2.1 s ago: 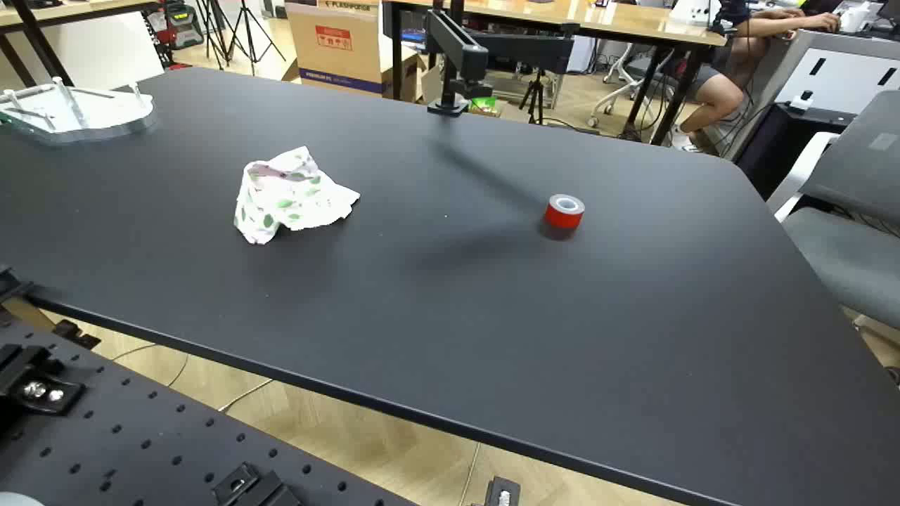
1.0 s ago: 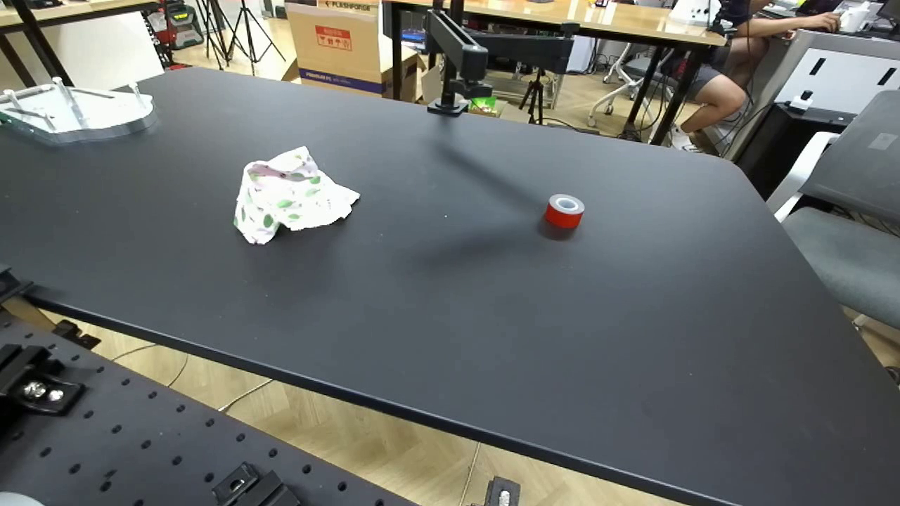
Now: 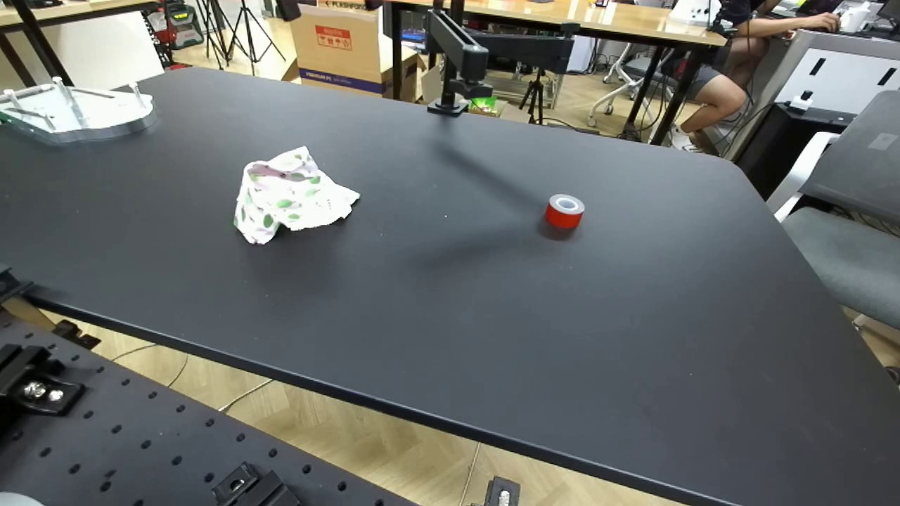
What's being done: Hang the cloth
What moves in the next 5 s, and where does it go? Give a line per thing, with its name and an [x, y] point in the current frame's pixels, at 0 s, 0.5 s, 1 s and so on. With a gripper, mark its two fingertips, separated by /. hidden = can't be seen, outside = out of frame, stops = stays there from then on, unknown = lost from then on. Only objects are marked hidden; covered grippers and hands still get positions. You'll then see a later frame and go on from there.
white cloth with green and pink print: [288, 197] [288, 197] [288, 197] [288, 197] [288, 197] [290, 197] [303, 181] [335, 124] [376, 65] [443, 22] [482, 24]
robot gripper: [291, 18]/[373, 8] [262, 63]/[337, 59] [233, 107]/[301, 110] [244, 121]/[308, 125] [234, 158]/[291, 166] [237, 182]/[274, 189] [262, 162]/[276, 166] [299, 72]/[311, 75] [326, 6]/[336, 8] outside outside

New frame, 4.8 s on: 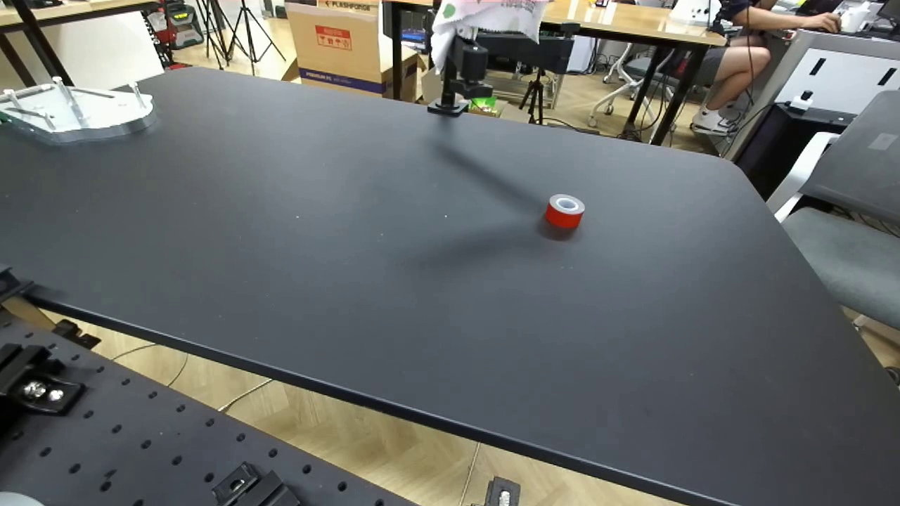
white cloth with green and pink print: [482, 20] [481, 30] [460, 32] [445, 43] [455, 70] [465, 96] [443, 95] [434, 77] [448, 60] [459, 54] [463, 56]

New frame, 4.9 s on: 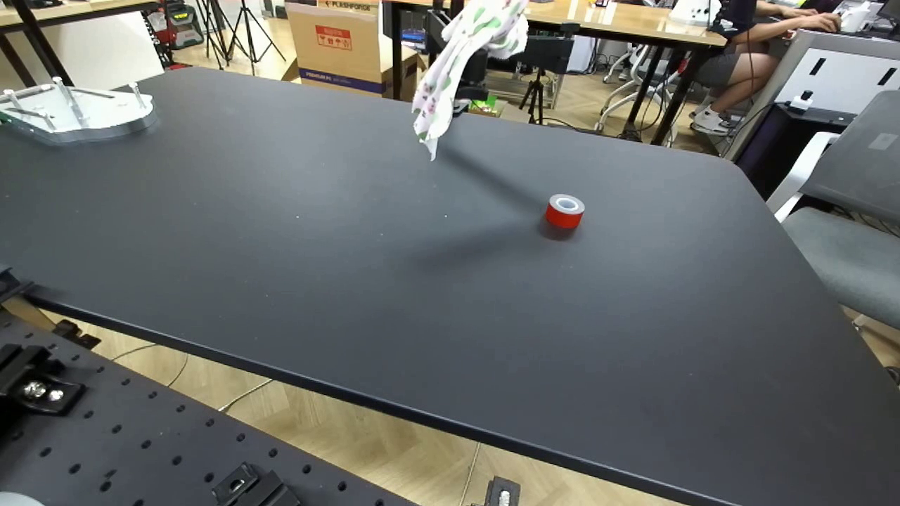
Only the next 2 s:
white cloth with green and pink print: [463, 56] [467, 56] [471, 58] [469, 76] [472, 87]

